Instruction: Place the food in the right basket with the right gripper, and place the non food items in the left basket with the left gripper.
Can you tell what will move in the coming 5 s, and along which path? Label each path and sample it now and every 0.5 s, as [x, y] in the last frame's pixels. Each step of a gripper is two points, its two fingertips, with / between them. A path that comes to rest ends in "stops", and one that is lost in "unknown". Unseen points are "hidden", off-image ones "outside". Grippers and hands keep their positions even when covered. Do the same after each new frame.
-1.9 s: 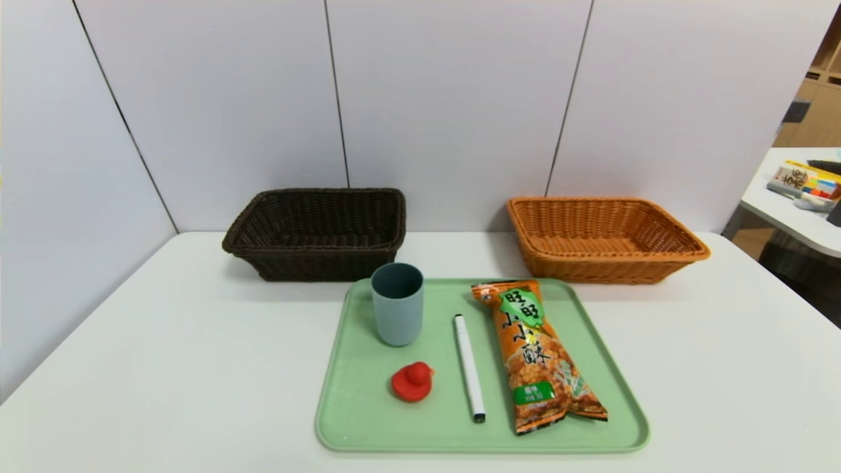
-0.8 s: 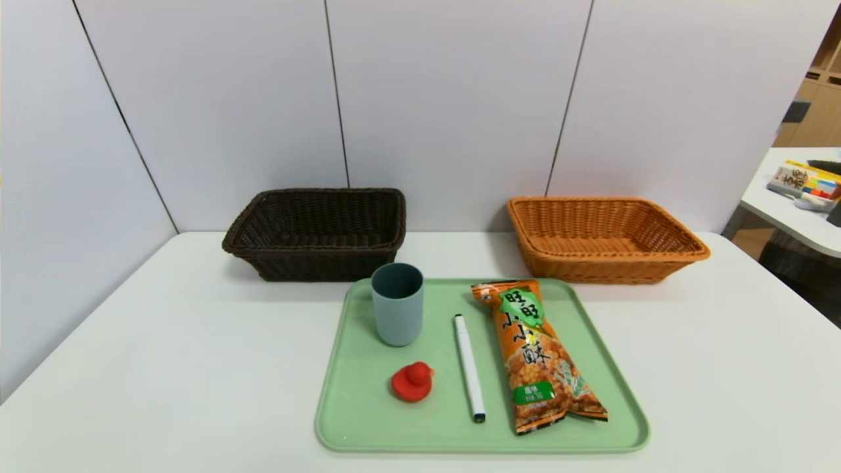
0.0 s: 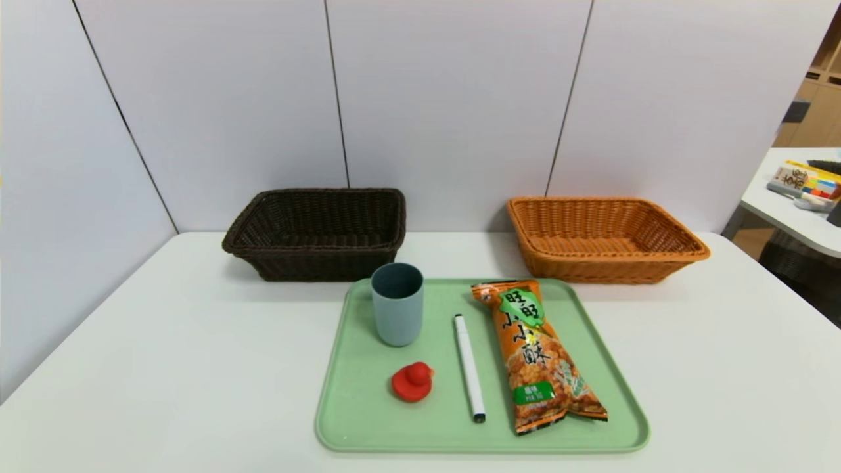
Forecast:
robot's left gripper: outside outside outside outside outside/[17, 407] outside/[74, 448] [46, 437]/[117, 465] [159, 375]/[224, 407] [225, 355]/[294, 381] [235, 363]/[305, 390] [231, 363]/[302, 390]
robot's right gripper: outside outside outside outside outside [756, 311]/[821, 276] [628, 310]/[700, 286] [601, 309]/[672, 285] [574, 300]/[644, 279] [543, 301]/[618, 290] [519, 329]/[596, 320]

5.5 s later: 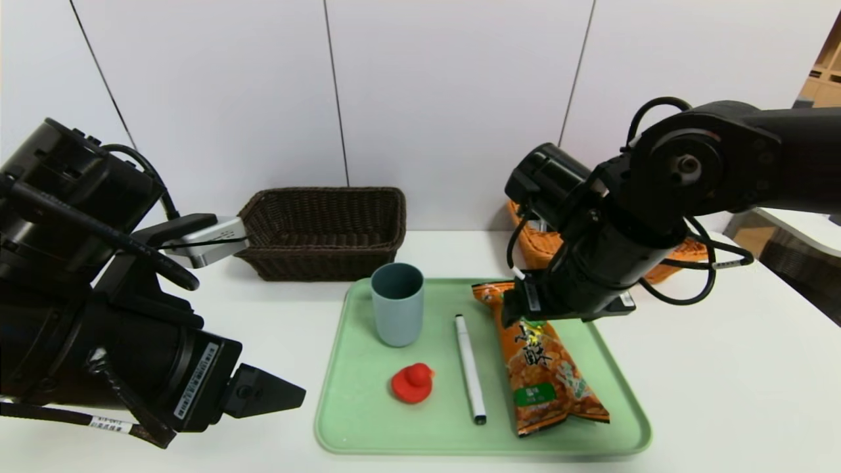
orange snack bag: [536, 356] [536, 356] [536, 356] [541, 352] [547, 342] [555, 306] [583, 232] [610, 202] [651, 175] [658, 166] [656, 166]
robot's left gripper: [230, 365]/[301, 392] [227, 365]/[298, 392] [225, 365]/[296, 393] [223, 366]/[294, 395] [222, 365]/[293, 394] [221, 365]/[292, 394] [221, 366]/[291, 394] [218, 368]/[289, 397] [215, 374]/[285, 405] [211, 377]/[281, 409] [208, 384]/[277, 417]
robot's right gripper: [511, 325]/[584, 318] [511, 330]/[581, 323] [508, 342]/[575, 334] [517, 349]/[559, 343] [532, 342]/[544, 340] [536, 316]/[549, 313] [564, 226]/[577, 223] [595, 202]/[609, 201] [635, 181]/[648, 180] [650, 174]/[662, 172] [644, 174]/[652, 170]

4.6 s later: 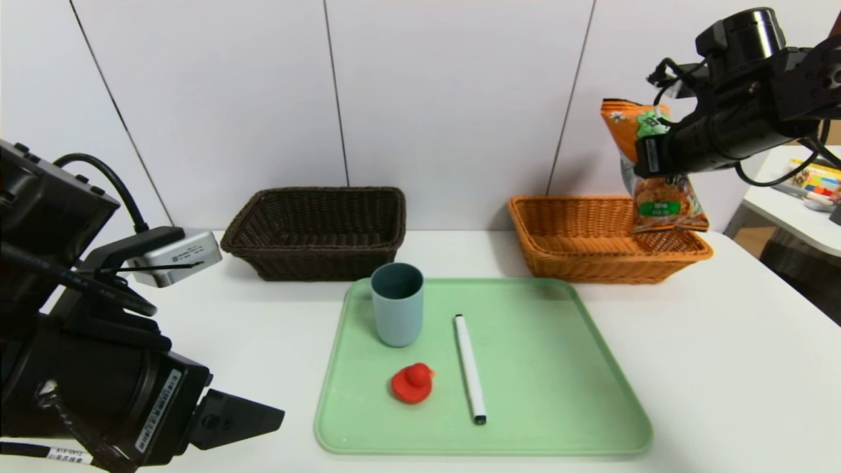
orange snack bag: [653, 167] [657, 165] [653, 169] [634, 191] [629, 207] [622, 222] [612, 234] [606, 242] stops
robot's left gripper: [210, 379]/[280, 412] [206, 386]/[276, 421] [202, 391]/[271, 427] [202, 392]/[272, 427] [202, 392]/[272, 428] [203, 393]/[272, 429] [204, 393]/[274, 428] [211, 381]/[279, 415] [199, 382]/[267, 417] [185, 386]/[252, 425] [180, 388]/[246, 428]
robot's right gripper: [644, 173]/[655, 171] [649, 176]/[656, 170] [653, 175]/[656, 166] [628, 205]/[629, 196] [624, 221]/[623, 212] [626, 227]/[625, 218] [623, 234]/[620, 210] [624, 227]/[620, 184] [656, 202]/[662, 143] [674, 170]/[706, 109] [664, 134]/[730, 112]

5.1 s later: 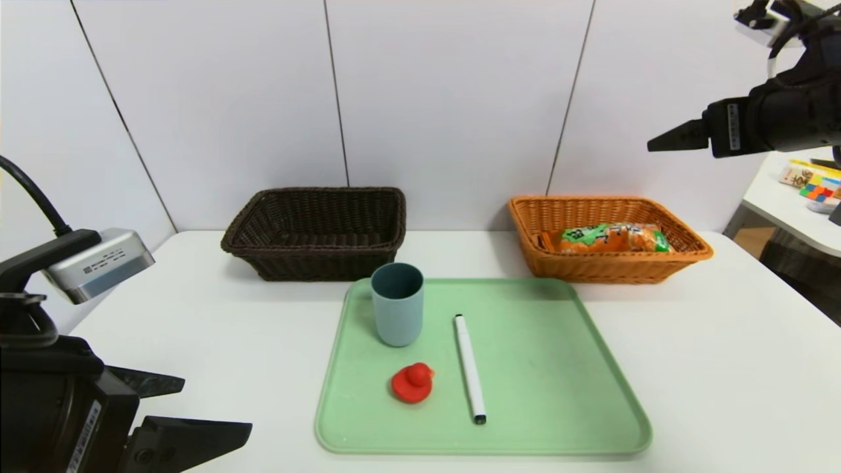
robot's left gripper: [181, 386]/[247, 426] [179, 386]/[244, 425] [175, 386]/[240, 426] [226, 356]/[289, 399] [298, 325]/[366, 364] [338, 314]/[404, 350] [338, 317]/[403, 354] [341, 313]/[405, 344] [349, 316]/[411, 344] [359, 313]/[420, 340] [372, 300]/[433, 327]
robot's right gripper: [657, 145]/[726, 134] [635, 209]/[704, 197] [638, 244]/[708, 229] [647, 264]/[716, 248] [650, 281]/[719, 263] [652, 289]/[721, 270] [657, 293]/[726, 272] [660, 295]/[729, 274] [655, 299]/[724, 275] stops

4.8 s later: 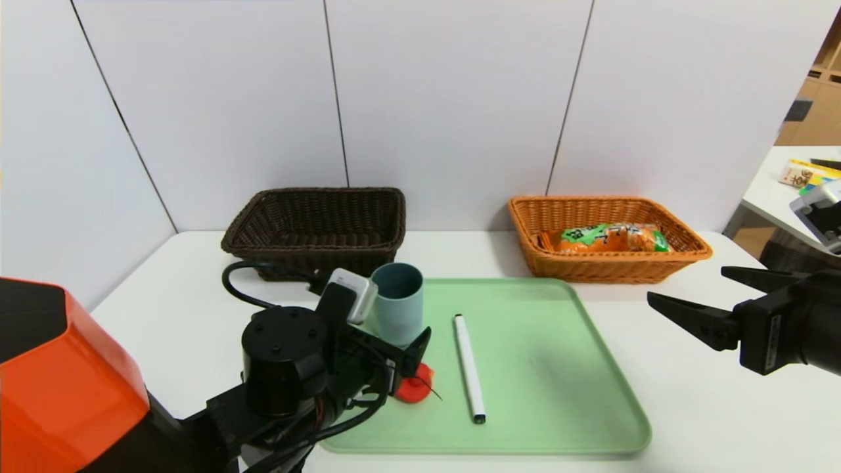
blue-grey cup: [397, 304] [399, 304] [400, 303] [397, 299] [395, 288] [375, 259] [328, 197] [295, 149] [302, 183] [306, 211] [296, 220]
robot's left gripper: [366, 306]/[427, 332] [380, 296]/[439, 323] [376, 282]/[433, 305] [381, 284]/[421, 300] [385, 280]/[423, 295] [372, 253]/[414, 272] [307, 169]/[351, 184] [289, 140]/[328, 151] [299, 176]/[333, 185] [300, 203]/[331, 212] [297, 202]/[327, 213]
robot's right gripper: [654, 300]/[723, 275] [655, 306]/[723, 280] [655, 309]/[724, 282] [655, 309]/[723, 282] [652, 312]/[720, 284] [648, 318]/[715, 288] stops

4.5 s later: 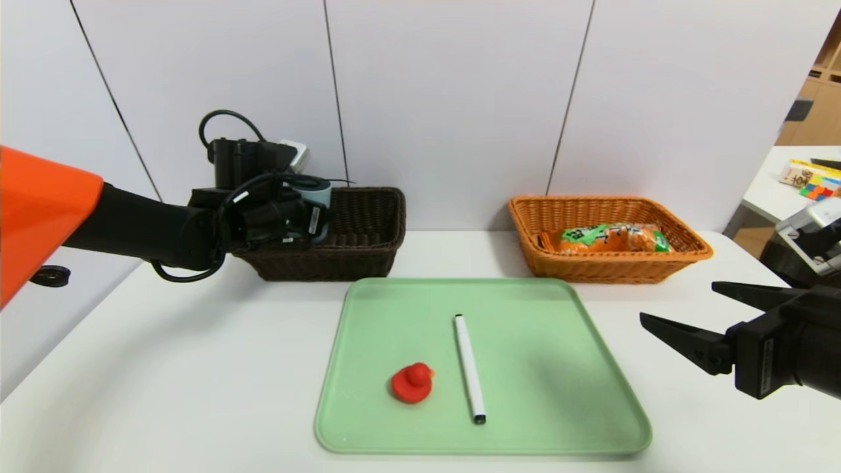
blue-grey cup: [306, 210] [296, 219] [286, 228] [279, 234] stops
robot's left gripper: [301, 202]/[332, 211] [297, 202]/[327, 214] [294, 197]/[328, 210] [288, 191]/[330, 206] [269, 162]/[320, 183] [301, 209]/[355, 256] [336, 292]/[364, 387] [340, 320]/[354, 422] [373, 322]/[386, 415] [392, 348]/[402, 433] [394, 341]/[405, 414]

